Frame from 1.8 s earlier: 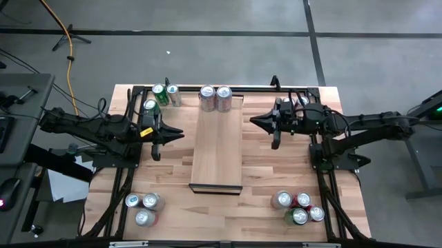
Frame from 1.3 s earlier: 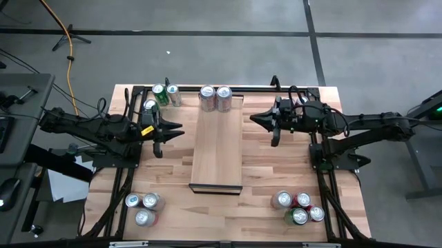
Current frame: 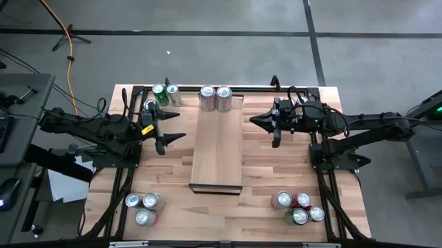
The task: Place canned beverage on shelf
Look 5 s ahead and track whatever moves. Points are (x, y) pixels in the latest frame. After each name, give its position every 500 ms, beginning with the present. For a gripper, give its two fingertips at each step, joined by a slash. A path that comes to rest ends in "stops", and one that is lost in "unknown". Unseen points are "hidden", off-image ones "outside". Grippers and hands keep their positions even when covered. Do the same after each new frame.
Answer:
silver and pink beverage can: (154, 202) (154, 202) (154, 202) (154, 202) hidden hidden hidden hidden (158, 198) (177, 178) (201, 152)
robot's left gripper: (181, 115)/(184, 131) (181, 115)/(184, 131) (179, 116)/(183, 130) (154, 156)/(162, 168) (140, 189)/(152, 199) (145, 191)/(155, 203) (146, 194)/(154, 206) (146, 196)/(153, 207) (146, 194)/(152, 203) (156, 155)/(161, 161) (193, 124)/(197, 133)
robot's right gripper: (250, 119)/(250, 119) (250, 120)/(250, 120) (250, 120)/(250, 120) (251, 125)/(251, 125) stops

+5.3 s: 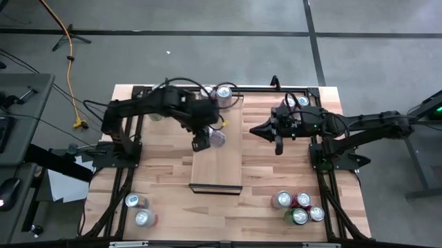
silver and pink beverage can: (215, 137) (216, 138) (219, 139) (221, 140) (222, 138) (224, 136) (225, 134) (224, 133) (224, 133) (224, 136) (224, 137)
robot's left gripper: (204, 127)/(206, 137) (207, 126)/(208, 137) (212, 128)/(211, 140) (218, 128)/(217, 140) (221, 126)/(222, 139) (225, 124)/(226, 137) (223, 125)/(226, 137) (223, 124)/(226, 136) (222, 123)/(225, 135) (223, 124)/(226, 141) (219, 131)/(219, 151)
robot's right gripper: (249, 131)/(249, 131) (231, 140)/(231, 140) (226, 139)/(226, 139) (227, 140)/(227, 140) (228, 140)/(228, 140) (234, 139)/(234, 139) (240, 137)/(240, 137) stops

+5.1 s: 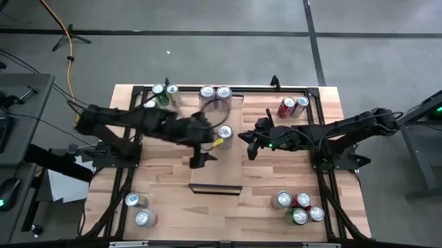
silver and pink beverage can: (224, 137) (224, 137) (224, 137) (225, 130) (230, 115) (235, 108) (236, 107) (237, 105) (239, 103) stops
robot's left gripper: (215, 134)/(215, 153) (186, 130)/(190, 146) (182, 125)/(186, 141) (182, 123)/(187, 139) stops
robot's right gripper: (238, 135)/(238, 135) (232, 139)/(232, 139) (225, 150)/(225, 150) (223, 135)/(223, 135) (227, 118)/(227, 118) (228, 113)/(228, 113) (227, 126)/(227, 126) (235, 114)/(235, 114) (235, 108)/(235, 108) (238, 123)/(238, 123) (249, 108)/(249, 108)

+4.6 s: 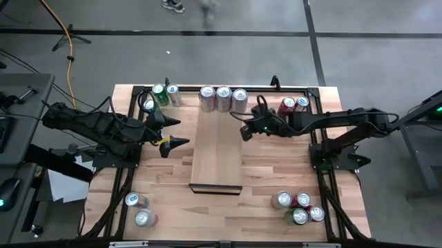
robot's left gripper: (181, 122)/(187, 137) (181, 121)/(187, 136) (181, 121)/(187, 136) (181, 121)/(187, 137) (179, 115)/(184, 131) (190, 117)/(190, 129) (188, 111)/(189, 127) stops
robot's right gripper: (245, 121)/(245, 121) (248, 107)/(248, 107) (247, 102)/(247, 102) (246, 101)/(246, 101) (257, 105)/(257, 105) (256, 119)/(256, 119) (255, 123)/(255, 123) (255, 126)/(255, 126) (255, 125)/(255, 125) (253, 126)/(256, 117) (253, 131)/(256, 116)

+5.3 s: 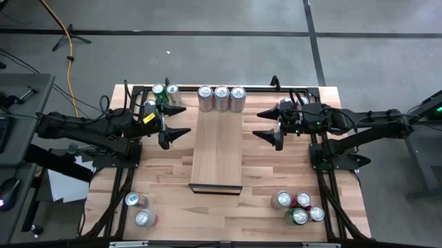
red beverage can: (300, 201) (300, 201) (300, 201) (300, 201) hidden hidden (300, 176) (284, 162) (250, 140) (229, 135) (225, 141)
robot's left gripper: (187, 110)/(190, 126) (187, 110)/(190, 126) (187, 110)/(190, 126) (187, 110)/(190, 126) (187, 110)/(190, 126) (187, 110)/(190, 126) (187, 110)/(190, 126) (187, 109)/(188, 124) (181, 104)/(175, 118) (188, 115)/(188, 129) (207, 126)/(210, 142)
robot's right gripper: (253, 132)/(256, 116) (258, 153)/(257, 139) (294, 197)/(304, 188) (299, 203)/(315, 196) (295, 205)/(312, 198) (296, 203)/(308, 197) (306, 189)/(319, 182) (287, 168)/(299, 161) (252, 137)/(260, 127) (230, 142)/(235, 128) (229, 145)/(234, 132)

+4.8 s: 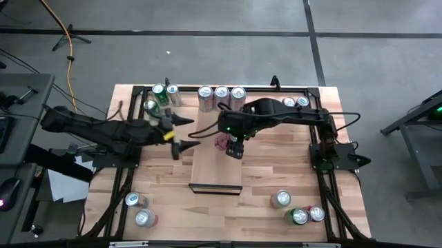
red beverage can: (224, 141) (225, 142) (227, 142) (228, 143) (231, 142) (233, 141) (233, 141) (233, 140) (231, 138) (223, 140) (213, 147)
robot's left gripper: (196, 122)/(200, 139) (218, 135)/(219, 140) (221, 141)/(221, 142) (220, 142)/(220, 142) (209, 135)/(209, 135) (186, 131)/(186, 131) (178, 127)/(178, 127) stops
robot's right gripper: (229, 145)/(234, 132) (230, 146)/(235, 132) (232, 148)/(236, 135) (224, 151)/(230, 133) (226, 143)/(232, 124) (244, 134)/(252, 114) (250, 145)/(261, 130) (231, 145)/(245, 133) (221, 140)/(237, 130) (211, 145)/(219, 134) (208, 157)/(207, 143)

